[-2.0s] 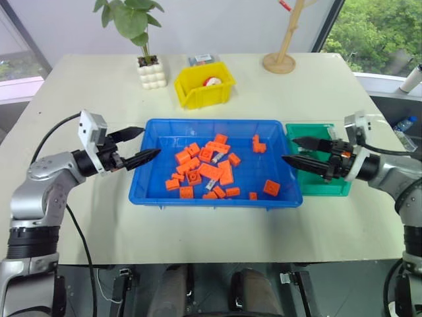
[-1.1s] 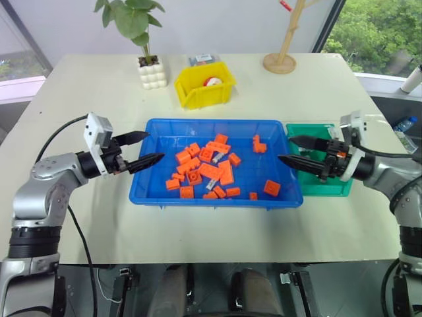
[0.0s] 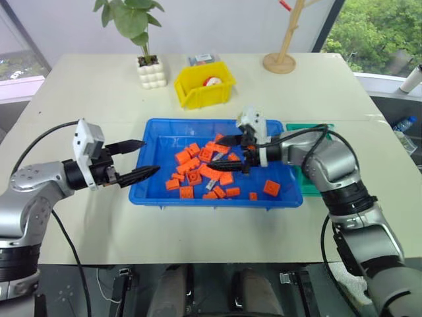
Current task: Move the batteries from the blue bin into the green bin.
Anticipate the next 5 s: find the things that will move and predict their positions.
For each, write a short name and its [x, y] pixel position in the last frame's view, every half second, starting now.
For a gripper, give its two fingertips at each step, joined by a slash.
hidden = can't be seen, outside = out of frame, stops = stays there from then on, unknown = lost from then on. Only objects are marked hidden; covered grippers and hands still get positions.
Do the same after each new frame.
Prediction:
grey battery: [211, 182] [211, 182] [211, 182] [211, 182] [211, 182] [211, 182] [211, 182] [211, 182] [211, 180] [204, 178] [226, 118]
long orange brick: [210, 172] [210, 172] [210, 172] [195, 164] [176, 144] [166, 146] stops
left gripper: [146, 143]/[160, 167] [149, 140]/[166, 164] [148, 137]/[165, 160] [146, 136]/[165, 158] [146, 134]/[165, 157] [146, 134]/[166, 157] [144, 129]/[164, 154] [146, 133]/[166, 157] [144, 133]/[165, 157] [144, 132]/[164, 155] [156, 132]/[172, 156]
right gripper: [215, 142]/[206, 164] [212, 157]/[205, 180] [212, 161]/[206, 184] [204, 157]/[197, 171] [185, 138]/[177, 152] [189, 126]/[179, 152] [210, 155]/[215, 187] [201, 162]/[206, 193] [202, 160]/[208, 189] [204, 174]/[205, 182] [227, 113]/[226, 122]

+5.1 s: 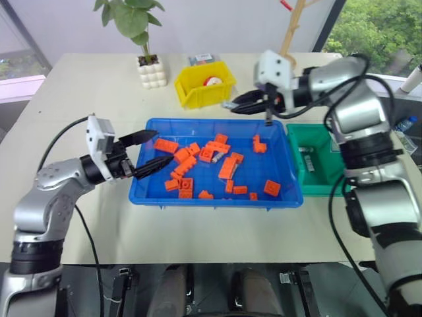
grey battery: [230, 106] [307, 127] [311, 148] [307, 167] [311, 172] hidden hidden hidden hidden hidden hidden
left gripper: [158, 132]/[174, 157] [187, 125]/[198, 151] [193, 122]/[202, 148] [180, 127]/[190, 155] [163, 138]/[174, 166] [157, 140]/[171, 167] [156, 137]/[171, 164] [155, 136]/[172, 163] [155, 135]/[172, 161] stops
right gripper: [232, 101]/[230, 110] [309, 124]/[305, 131] [318, 119]/[307, 134] [285, 106]/[270, 133] [229, 130]/[223, 155] [218, 138]/[211, 160] [220, 137]/[213, 152] [216, 139]/[212, 148] [216, 134]/[209, 152] [217, 132]/[208, 155] [219, 138]/[213, 150]

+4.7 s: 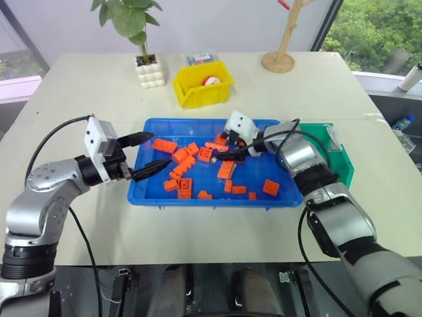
grey battery: [218, 157] [218, 157] hidden hidden [218, 157] [218, 157] [218, 157] [277, 121] [297, 131] [307, 151] [313, 164]
long orange brick: [216, 147] [218, 145] [185, 156] [192, 166] [199, 177] stops
left gripper: [154, 134]/[172, 159] [154, 133]/[171, 158] [148, 131]/[166, 158] [153, 133]/[169, 161] [158, 135]/[172, 164] [159, 132]/[173, 162] [158, 132]/[173, 161] [187, 128]/[197, 156] [192, 127]/[201, 155] [191, 128]/[200, 156] [185, 131]/[195, 157]
right gripper: [220, 135]/[212, 155] [218, 140]/[214, 147] [188, 149]/[185, 158] [204, 146]/[197, 161] [220, 143]/[210, 163] [219, 147]/[208, 165] [220, 149]/[210, 164] [278, 115]/[265, 129] [286, 112]/[269, 127] [280, 118]/[262, 134] [260, 136]/[247, 157]

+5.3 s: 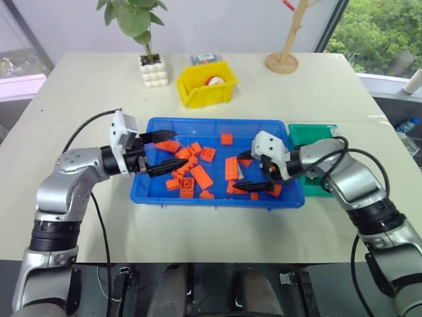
grey battery: [240, 172] [240, 172] hidden hidden hidden [245, 166] [245, 166] [245, 166] [245, 166] [243, 162] [260, 132]
long orange brick: [232, 168] [232, 168] [230, 165] [227, 165] [224, 164] stops
left gripper: [178, 133]/[189, 160] [172, 135]/[185, 160] [173, 133]/[187, 160] [173, 132]/[187, 158] [172, 131]/[187, 157] [171, 131]/[187, 157] [172, 131]/[188, 157] [173, 132]/[188, 157] [174, 132]/[189, 157] [175, 130]/[191, 155] [185, 127]/[197, 155]
right gripper: [236, 157]/[232, 186] [225, 154]/[222, 181] [228, 148]/[228, 176] [230, 140]/[227, 169] [233, 131]/[227, 159] [239, 121]/[231, 149] [241, 134]/[234, 161] [243, 148]/[236, 173] [243, 160]/[238, 180] [240, 158]/[237, 165] [256, 129]/[253, 136]

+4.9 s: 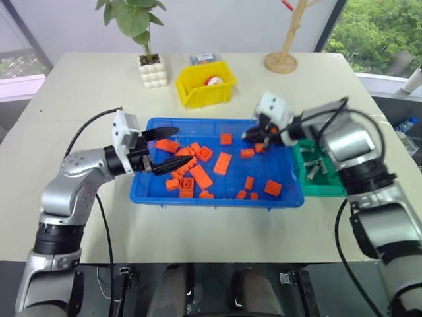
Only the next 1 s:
grey battery: [249, 135] [307, 121] hidden
left gripper: [179, 129]/[193, 157] [208, 118]/[213, 147] [216, 122]/[220, 150]
right gripper: [245, 132]/[242, 139] [303, 118]/[299, 124] [330, 131]/[314, 147]

